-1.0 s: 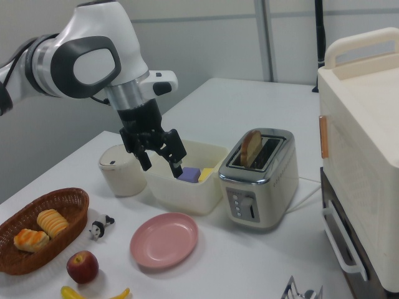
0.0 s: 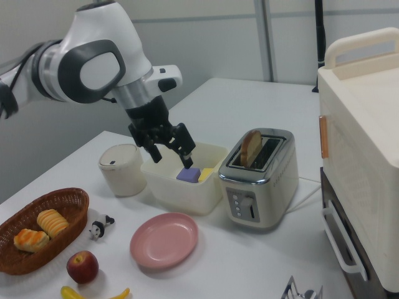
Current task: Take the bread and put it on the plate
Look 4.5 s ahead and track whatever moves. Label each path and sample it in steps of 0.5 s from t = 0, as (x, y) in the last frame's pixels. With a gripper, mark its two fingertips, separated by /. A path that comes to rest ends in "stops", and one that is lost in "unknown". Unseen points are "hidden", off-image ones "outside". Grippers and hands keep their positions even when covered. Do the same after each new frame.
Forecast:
slice of toast bread: (251, 158) (251, 158) (251, 158) (238, 156) (222, 152) (206, 149) (168, 171) (161, 195) (164, 218) (168, 240)
gripper: (189, 166)/(161, 161) (221, 161)/(193, 157) (248, 153)/(221, 148) (250, 150)/(242, 149) (243, 120)/(240, 120) (213, 123)/(210, 123) (170, 160)/(166, 159) (152, 188)/(147, 188) (156, 215)/(141, 211) (183, 213)/(151, 210)

